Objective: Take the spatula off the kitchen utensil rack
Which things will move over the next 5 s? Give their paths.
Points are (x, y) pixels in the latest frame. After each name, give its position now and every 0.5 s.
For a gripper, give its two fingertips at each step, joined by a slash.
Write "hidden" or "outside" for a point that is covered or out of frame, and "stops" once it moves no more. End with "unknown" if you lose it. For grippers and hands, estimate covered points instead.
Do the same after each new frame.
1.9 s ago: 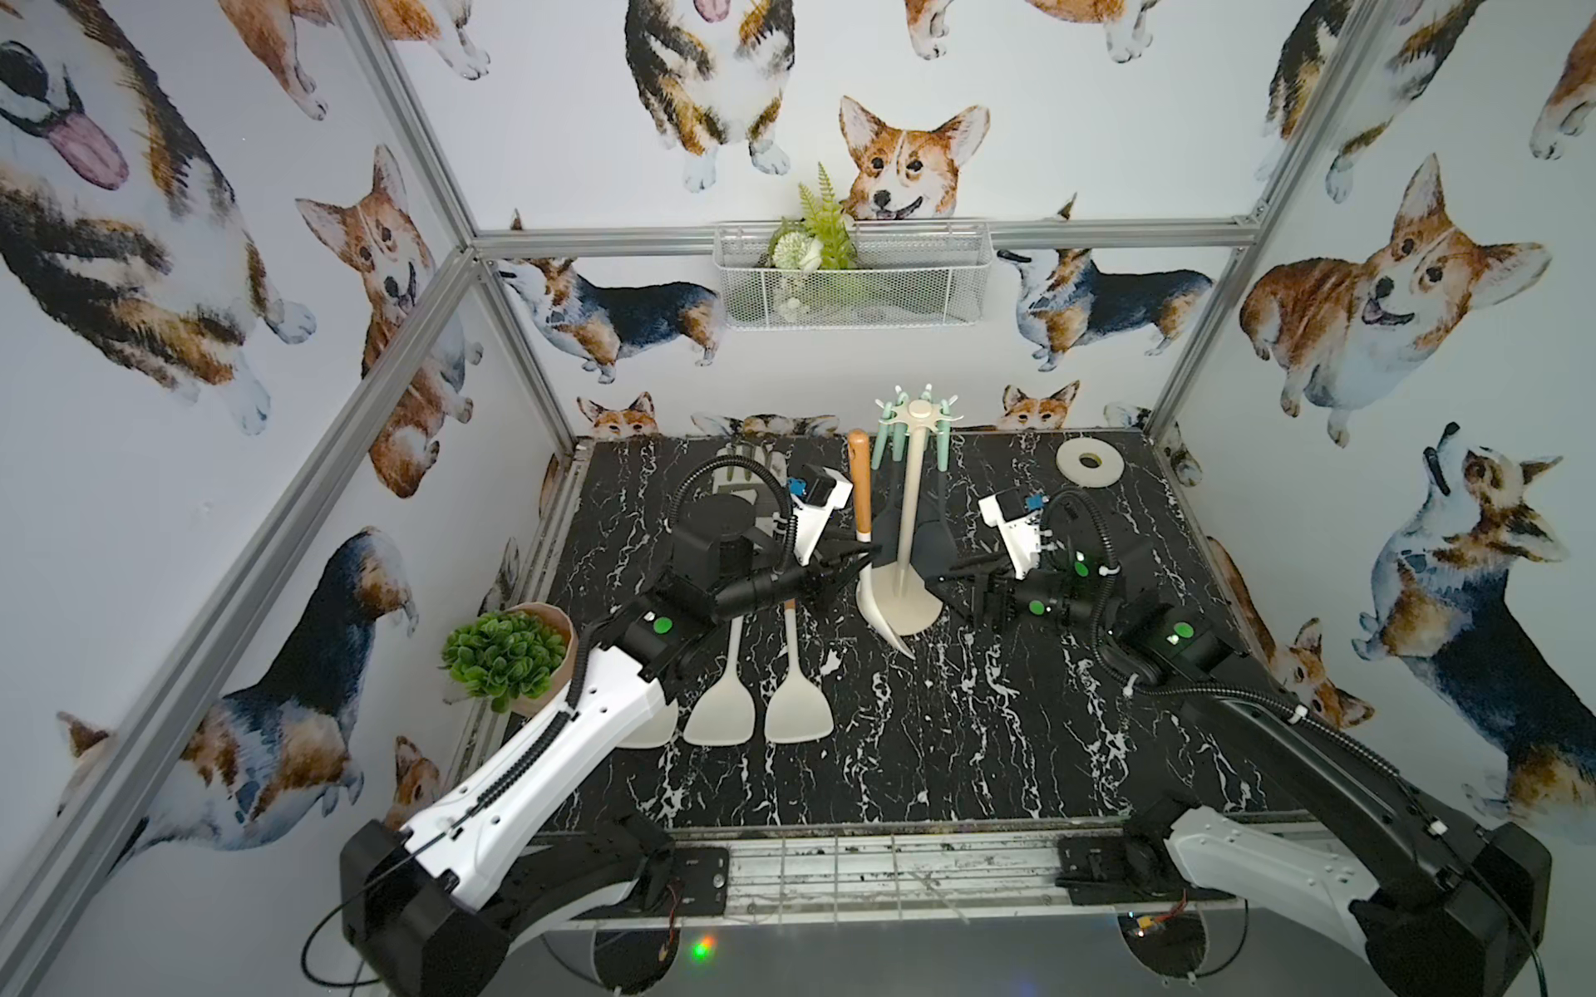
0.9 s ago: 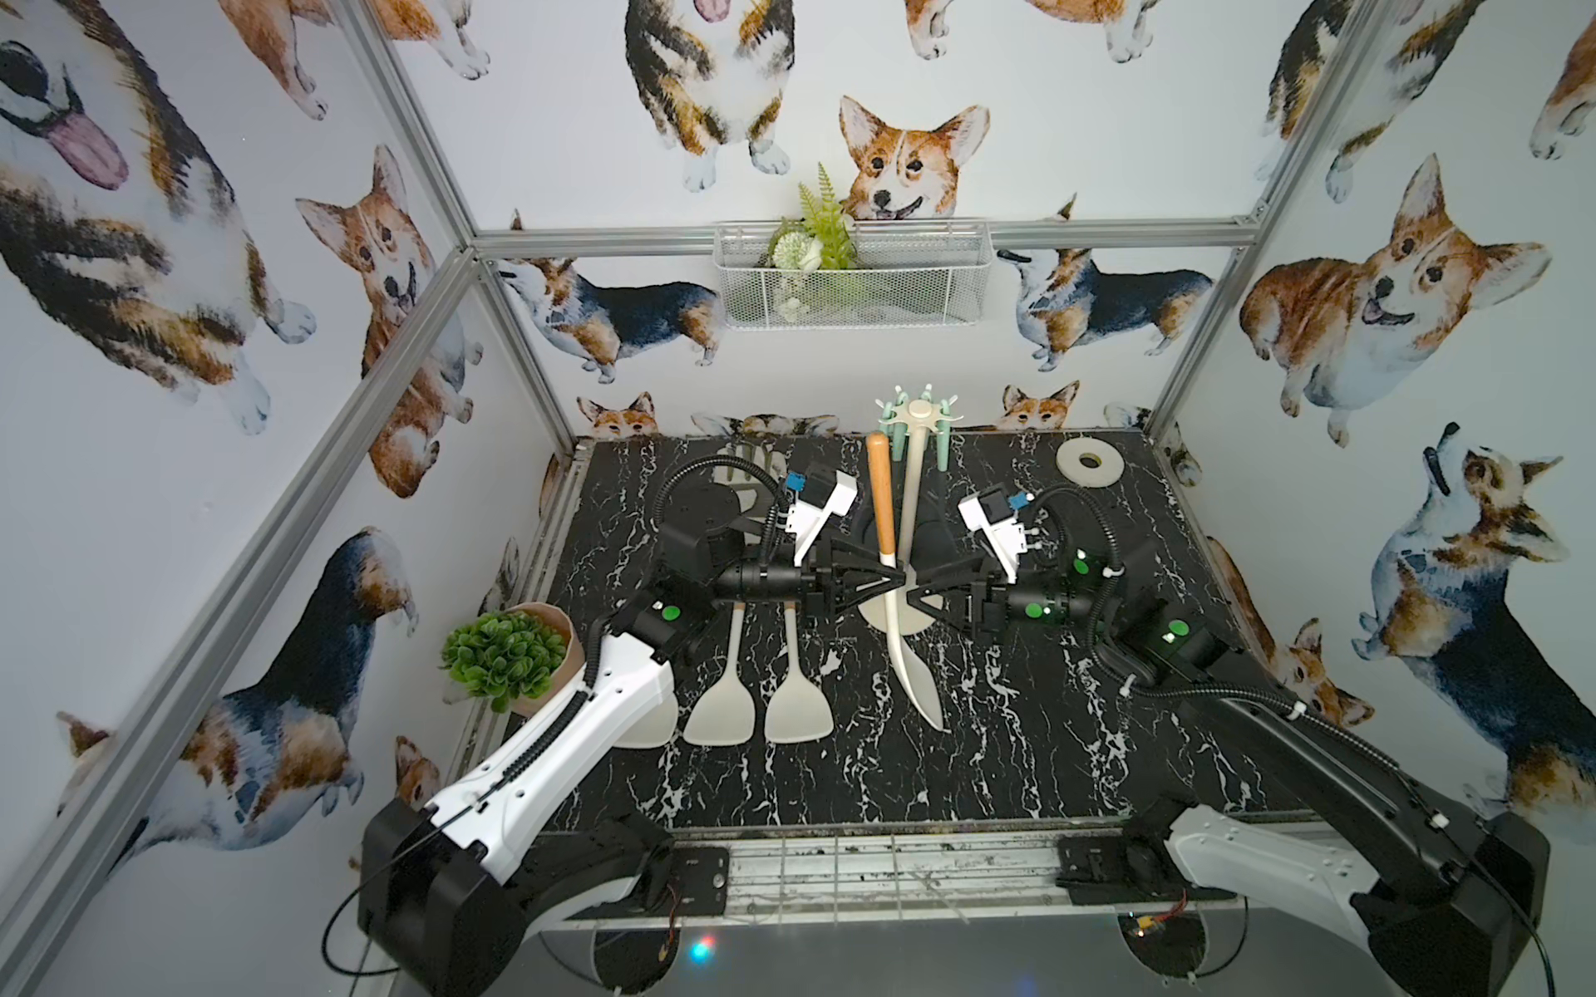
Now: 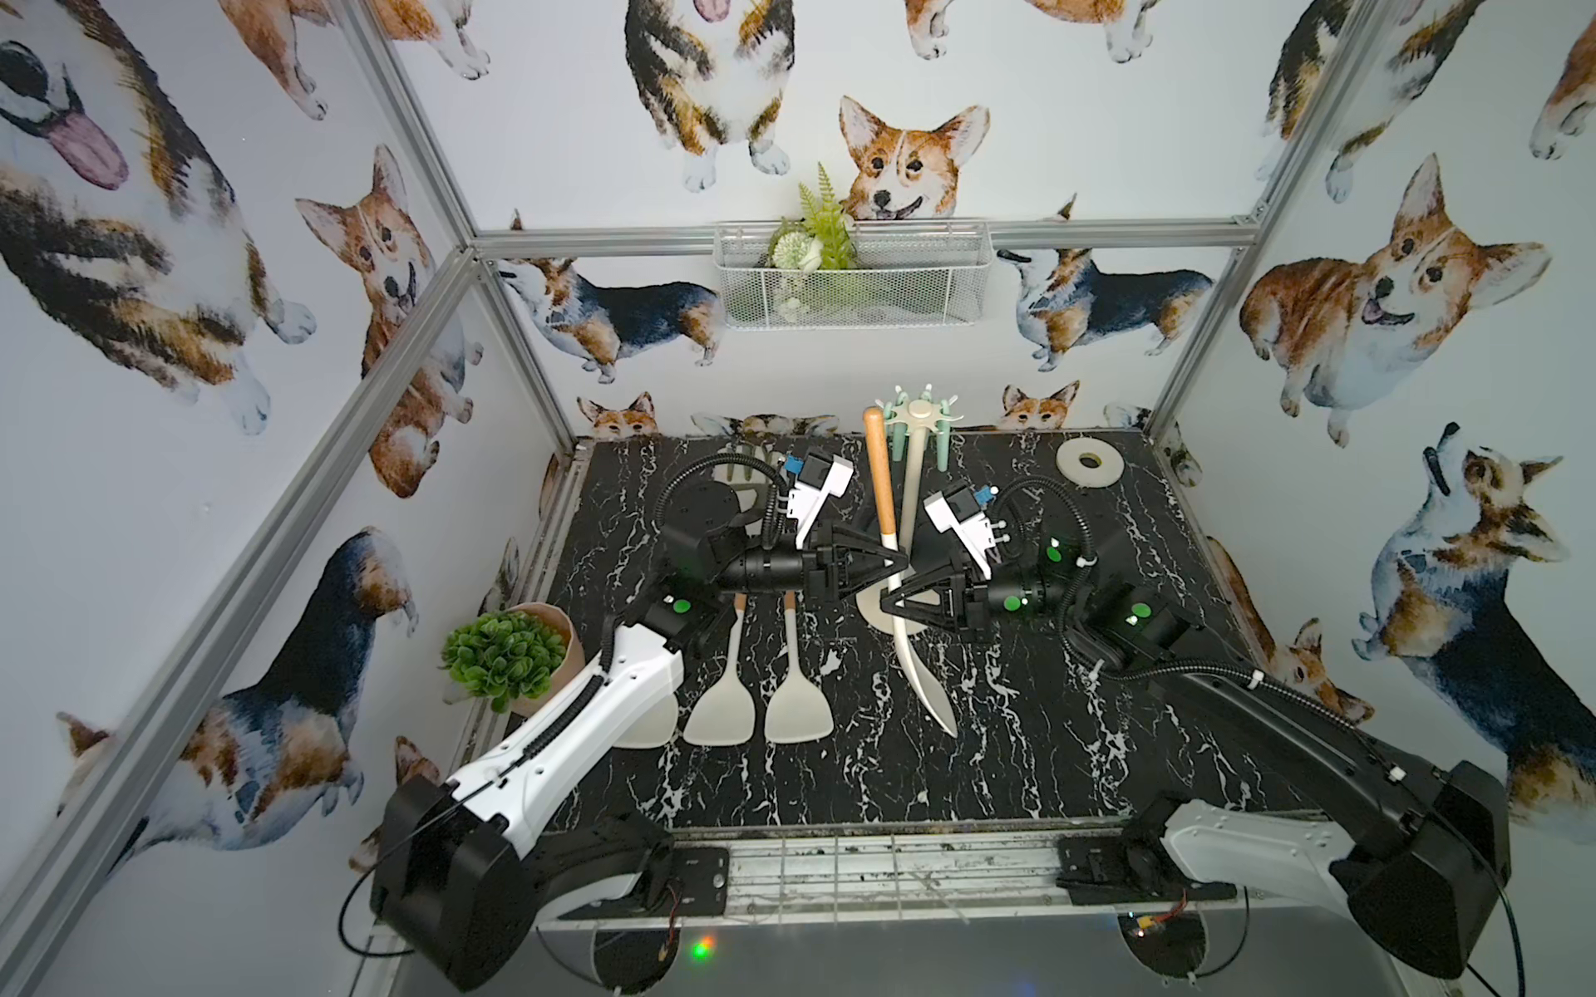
cream spatula with wooden handle: (900, 586) (1037, 528) (1028, 591) (980, 632) (966, 641) stops
left gripper: (908, 553)/(903, 571) (873, 543)/(865, 571) (845, 573)/(835, 598) (837, 590)/(825, 617) stops
right gripper: (885, 593)/(888, 606) (1025, 528)/(1025, 543) (1022, 568)/(1030, 583) (973, 593)/(984, 604) (957, 598)/(969, 608) (955, 600)/(967, 610) (957, 604)/(969, 614) (959, 606)/(972, 616) (955, 602)/(971, 611) (948, 595)/(968, 603) (954, 586)/(976, 597)

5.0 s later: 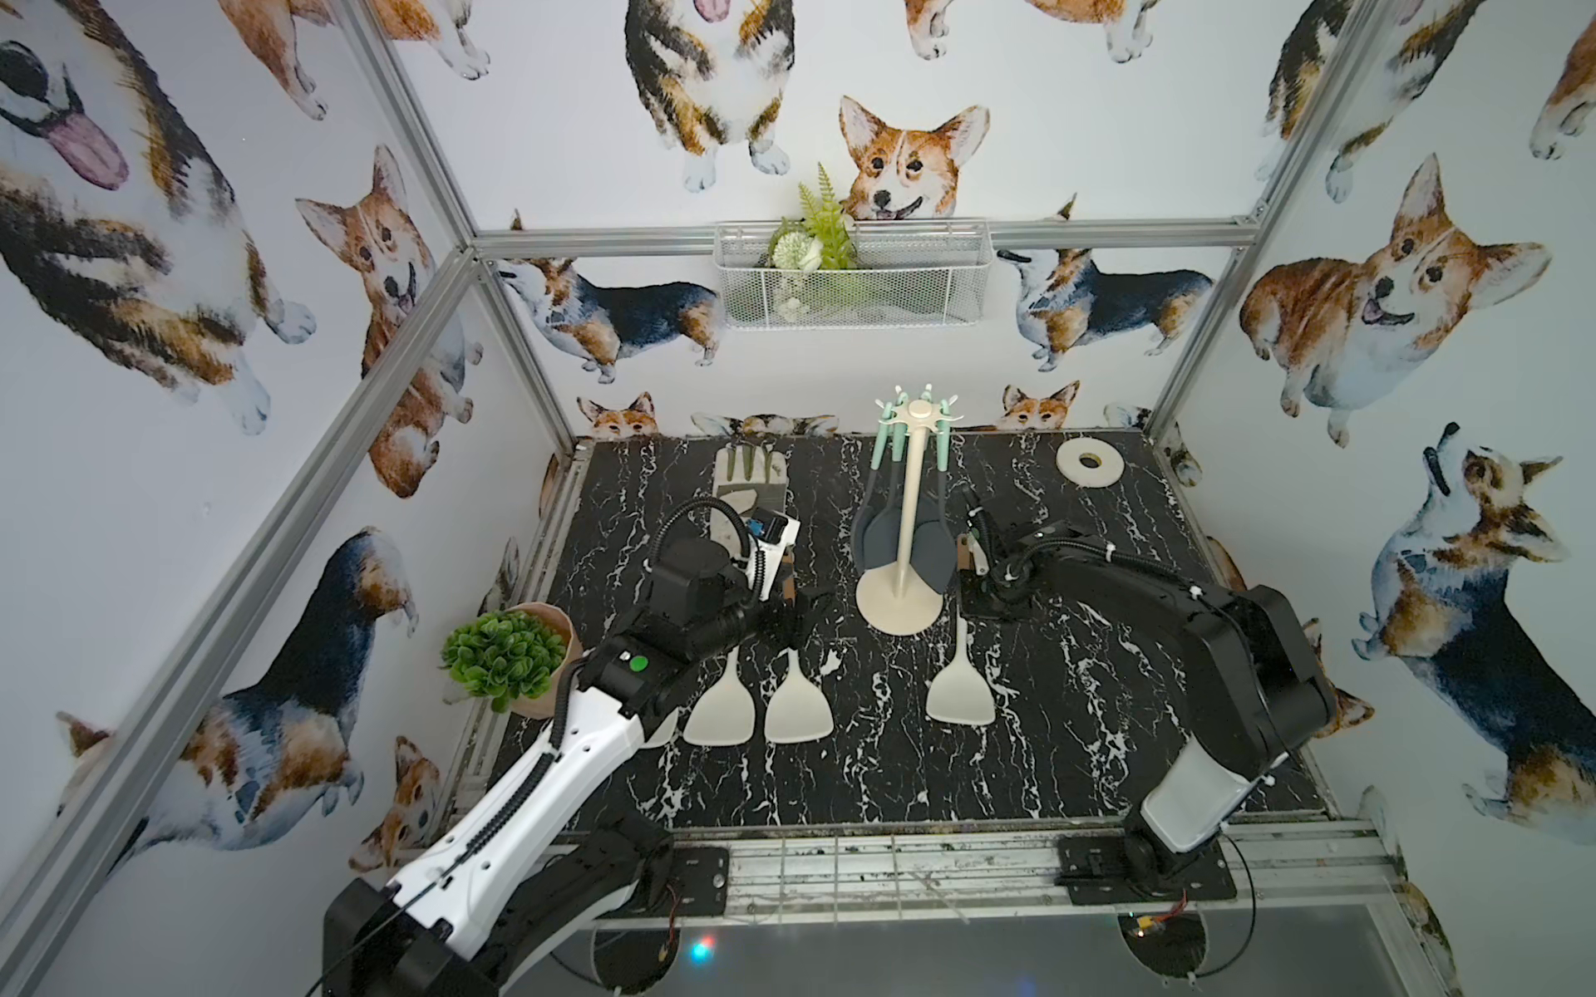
grey spatula with mint handle: (935, 513) (935, 513) (935, 513) (935, 513) (937, 511) (943, 505) (950, 499) (965, 512) (970, 562) (921, 612) (902, 620)
grey spatula with mint handle: (898, 498) (898, 498) (898, 498) (898, 498) (902, 499) (914, 500) (927, 501) stops
left gripper: (833, 591)/(821, 618) (840, 562)/(830, 589) (857, 523)/(850, 550) (881, 449)/(874, 477) (887, 437)/(880, 467) (885, 448)/(878, 477) (884, 459)/(876, 486) (884, 479)/(875, 506) (897, 512)/(884, 539) (931, 535)/(919, 560) (931, 532)/(924, 548)
right gripper: (953, 588)/(975, 598) (973, 559)/(988, 582) (957, 540)/(970, 567) (938, 507)/(953, 533) (935, 499)/(949, 522) (942, 500)/(954, 519) (949, 501)/(958, 515) (966, 511)/(973, 524) (971, 545)/(976, 557) (917, 587)/(922, 599) (914, 578)/(913, 605)

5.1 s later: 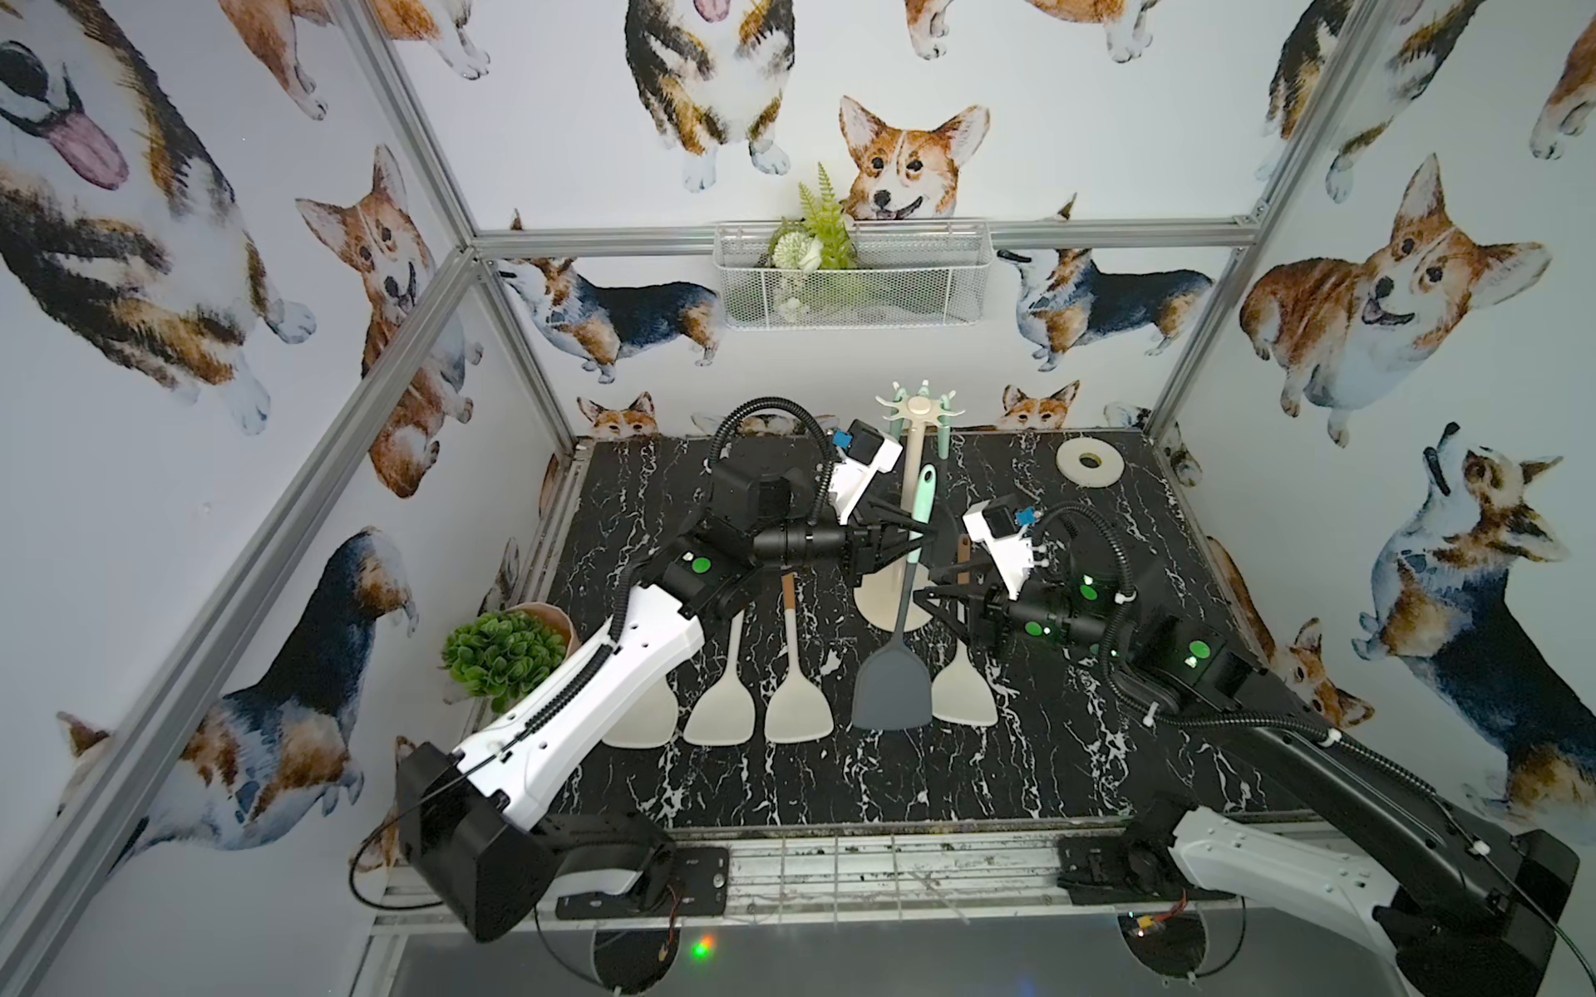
grey spatula with mint handle: (900, 618) (865, 603) (872, 605) (921, 590) (1036, 622) (1050, 641) (1034, 653) stops
left gripper: (928, 528)/(923, 541) (878, 511)/(875, 523) (872, 515)/(869, 528) (876, 514)/(870, 538) (870, 529)/(860, 557) (865, 538)/(855, 565) (862, 544)/(852, 571) (860, 546)/(850, 573) (861, 545)/(851, 572) (865, 525)/(856, 552) (875, 473)/(867, 499)
right gripper: (918, 571)/(915, 603) (880, 581)/(898, 616) (857, 572)/(873, 595) (905, 555)/(916, 569) (1031, 581)/(1043, 589) (1044, 596)/(1057, 603) (1023, 607)/(1038, 612) (1013, 611)/(1029, 616) (1009, 606)/(1028, 612) (999, 577)/(1022, 589) (977, 527)/(994, 549)

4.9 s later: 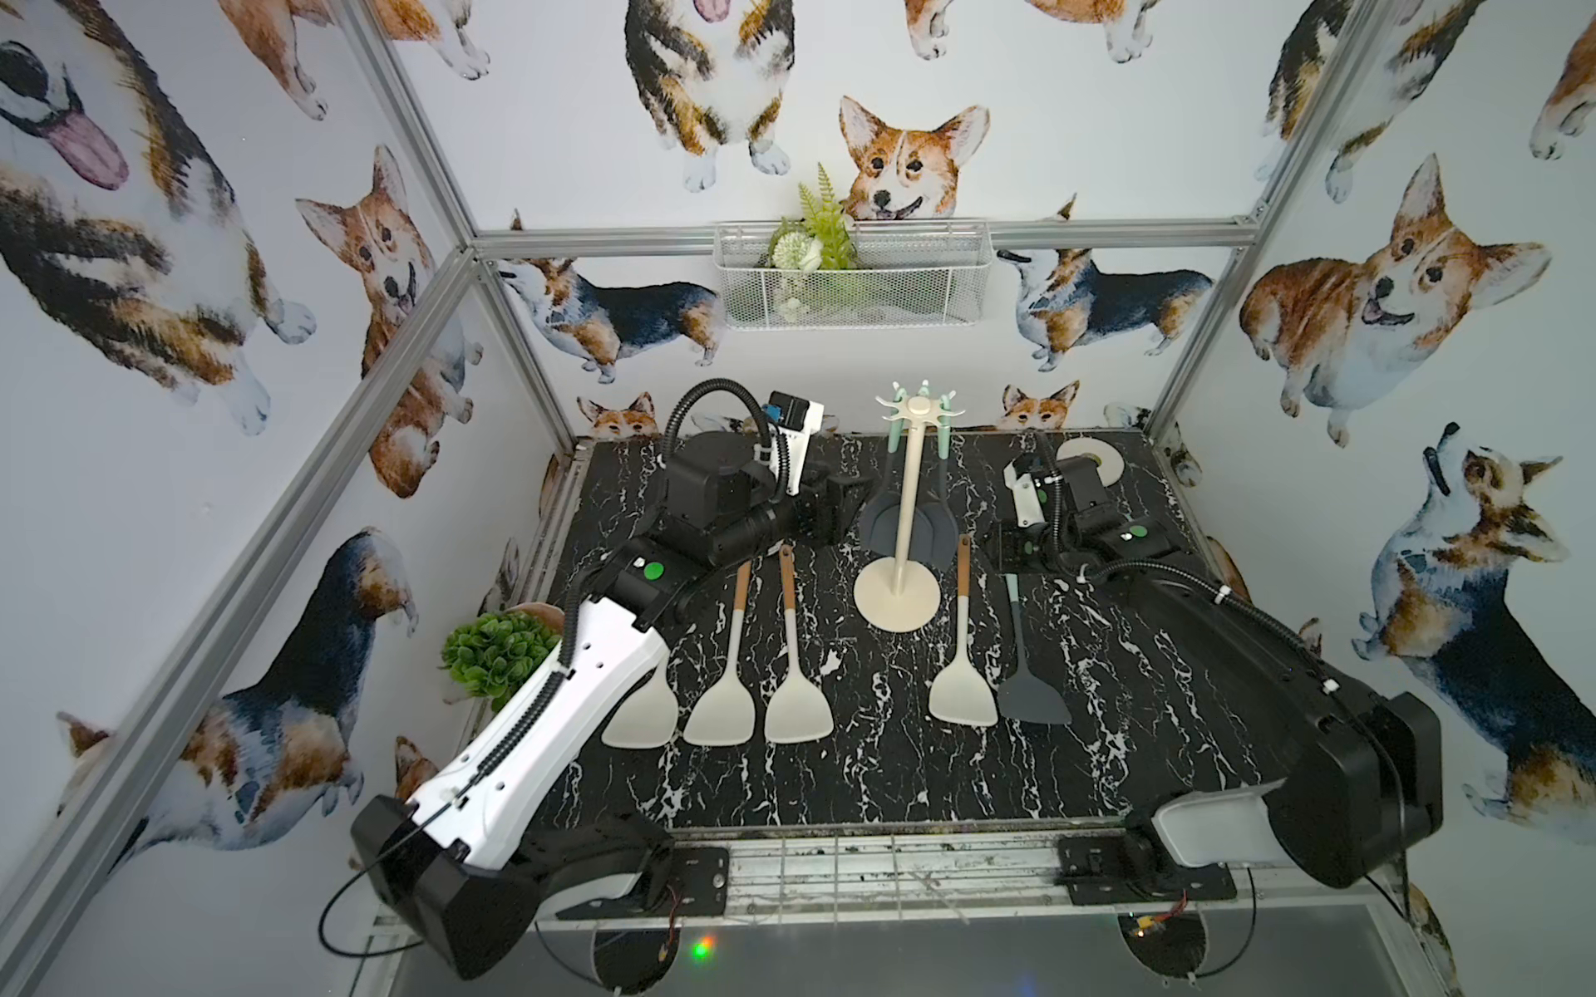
grey spatula with mint handle: (933, 506) (933, 505) (933, 504) (936, 497) (945, 486) (988, 518) (973, 613) (894, 672) (888, 661) (895, 646) (865, 620)
left gripper: (870, 481)/(863, 508) (886, 450)/(880, 472) (903, 418)/(897, 436) (909, 407)/(904, 420) (900, 416)/(893, 431) (873, 454)/(863, 479) (870, 523)/(860, 548) (902, 568)/(895, 585) (910, 575)/(905, 587) (908, 558)/(905, 568) (847, 528)/(845, 540)
right gripper: (982, 533)/(1000, 556) (962, 510)/(978, 532) (942, 487)/(956, 507) (934, 472)/(944, 487) (945, 464)/(953, 476) (988, 501)/(995, 513) (980, 583)/(985, 596) (891, 635)/(896, 645) (880, 628)/(887, 641) (880, 613)/(890, 636) (890, 578)/(910, 610)

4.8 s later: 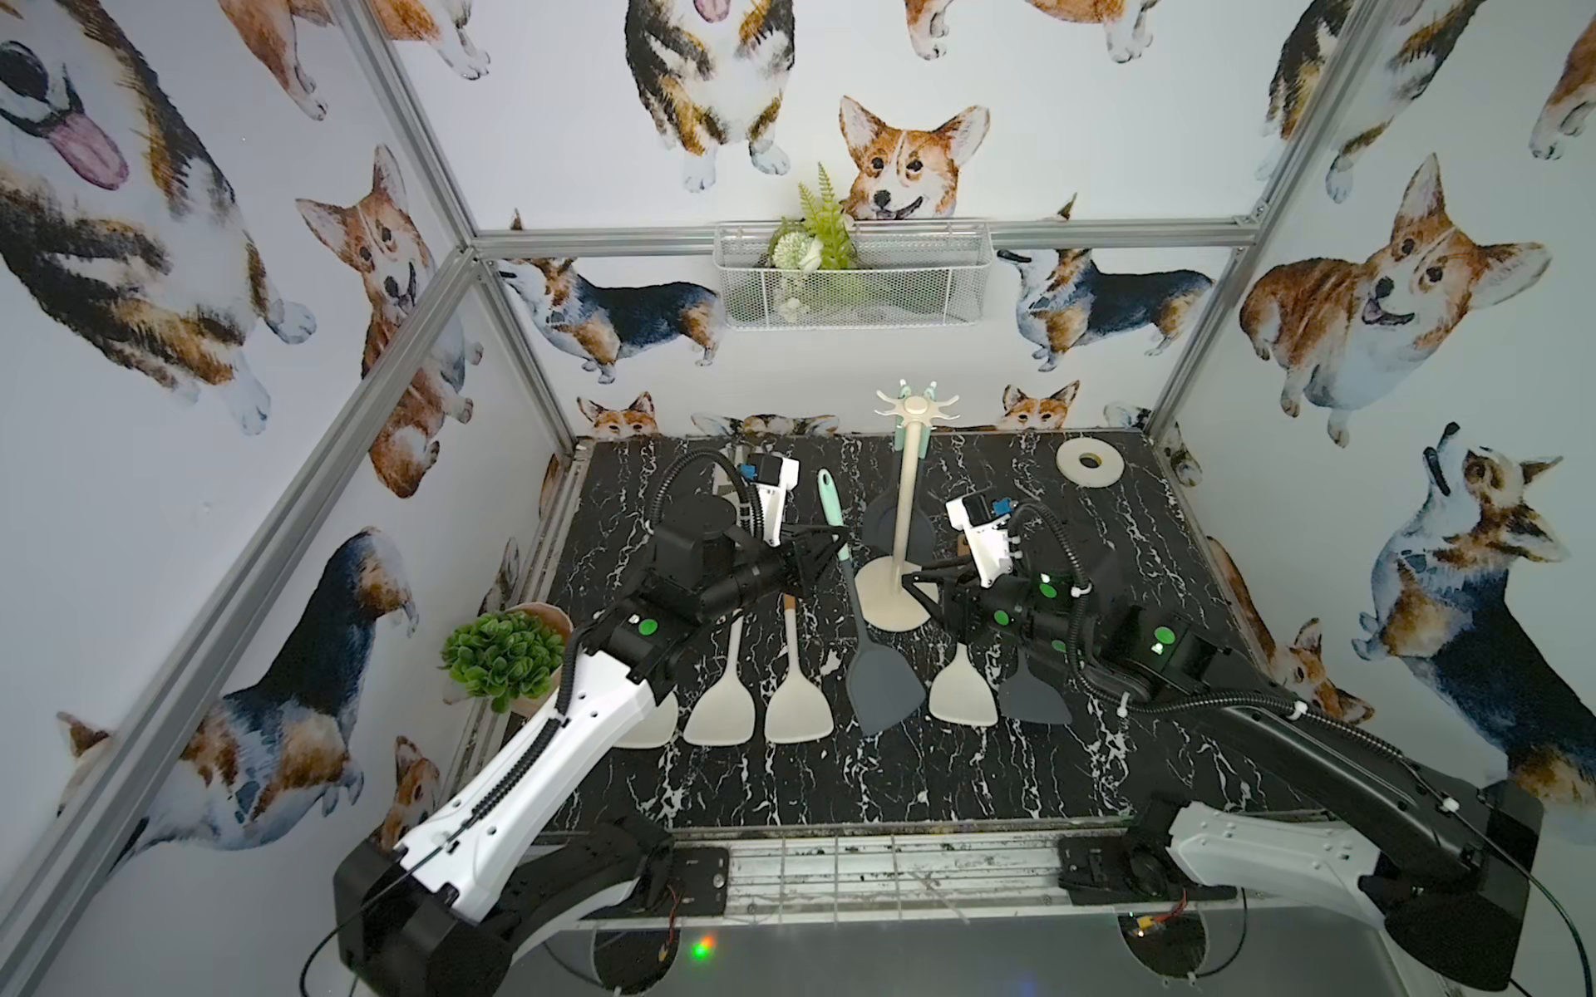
grey spatula with mint handle: (865, 621) (864, 619) (863, 618) (924, 600) (1055, 582) (1125, 625) (1116, 660) (1099, 659) (1083, 650) (1077, 642) (1075, 638)
left gripper: (850, 528)/(848, 541) (841, 527)/(839, 539) (838, 524)/(835, 538) (842, 525)/(835, 547) (850, 532)/(840, 558) (851, 549)/(841, 574) (849, 564)/(839, 589) (848, 568)/(838, 593) (850, 566)/(840, 591) (852, 562)/(842, 586) (858, 527)/(848, 553)
right gripper: (903, 578)/(923, 611) (865, 578)/(885, 609) (843, 581)/(860, 602) (896, 564)/(908, 577) (1037, 548)/(1048, 557) (1109, 585)/(1123, 591) (1103, 618)/(1118, 623) (1090, 619)/(1105, 624) (1069, 602)/(1088, 609) (1061, 587)/(1083, 597) (1045, 560)/(1068, 578)

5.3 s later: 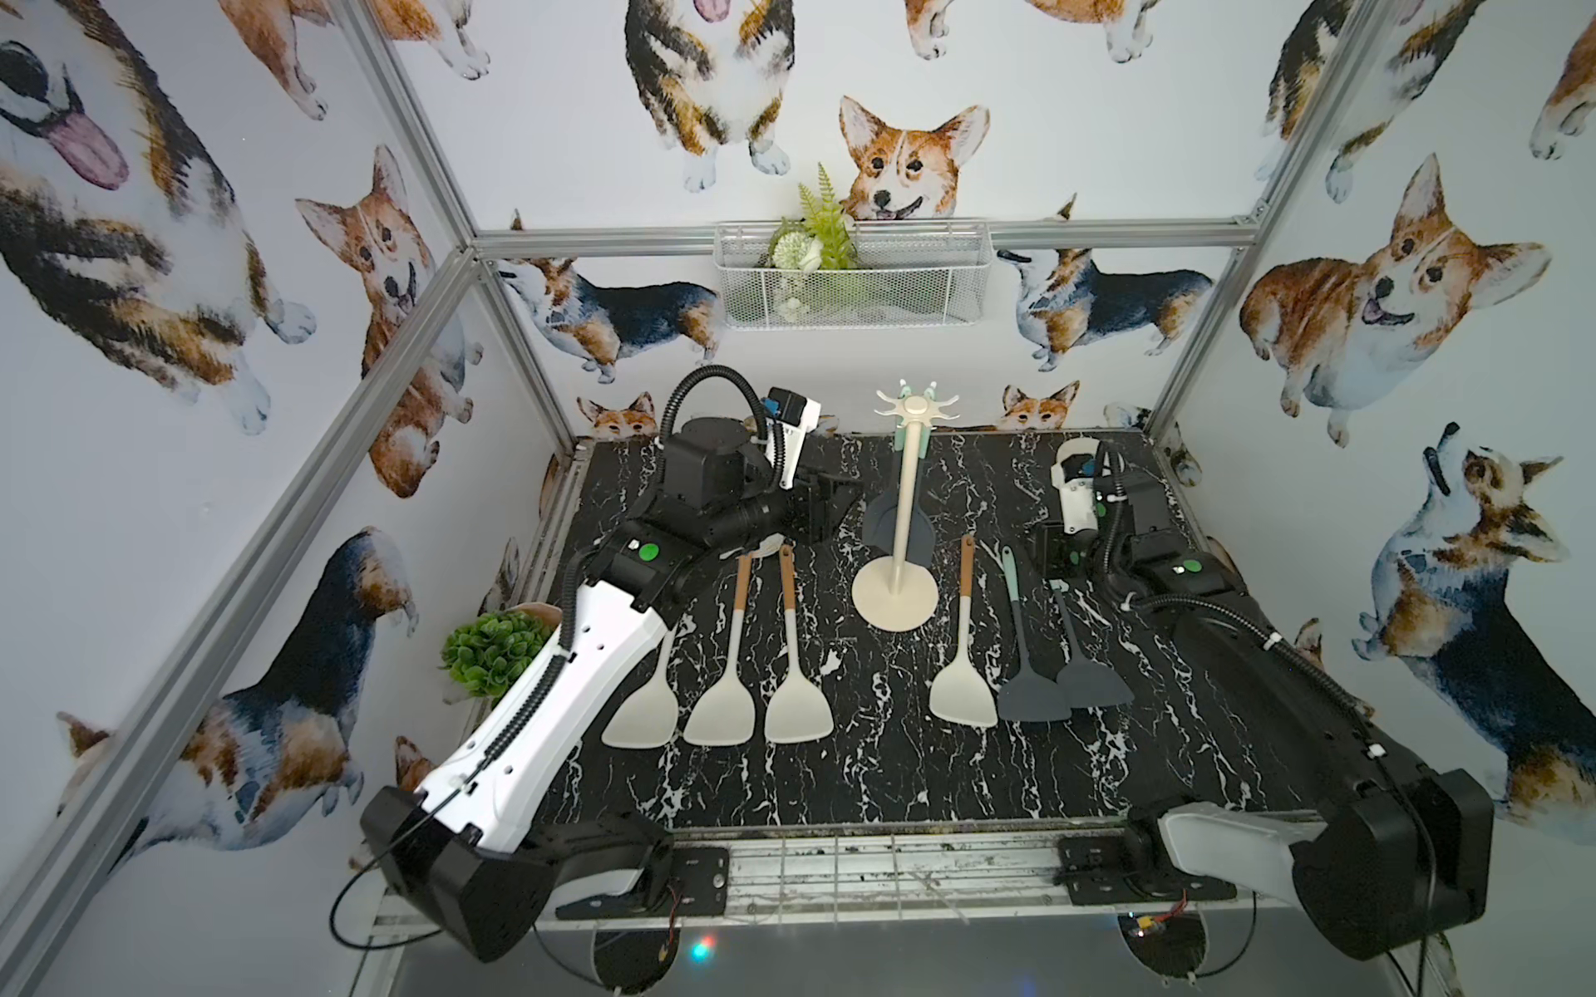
grey spatula with mint handle: (900, 503) (900, 503) (900, 503) (901, 503) (907, 501) (915, 496) (921, 499) (935, 511) (936, 510) (945, 501) (958, 486)
left gripper: (865, 481)/(855, 508) (873, 419)/(863, 446) (879, 399)/(871, 422) (879, 395)/(872, 413) (871, 407)/(866, 421) (868, 414)/(863, 426) (869, 411)/(864, 426) (895, 411)/(890, 426) stops
right gripper: (1028, 533)/(1047, 558) (928, 511)/(945, 536) (916, 503)/(932, 525) (909, 498)/(922, 515) (912, 498)/(922, 510) (920, 496)/(930, 508) (928, 497)/(938, 509) (938, 508)/(948, 521) (936, 508)/(946, 520) (947, 505)/(957, 517) (967, 501)/(978, 513)

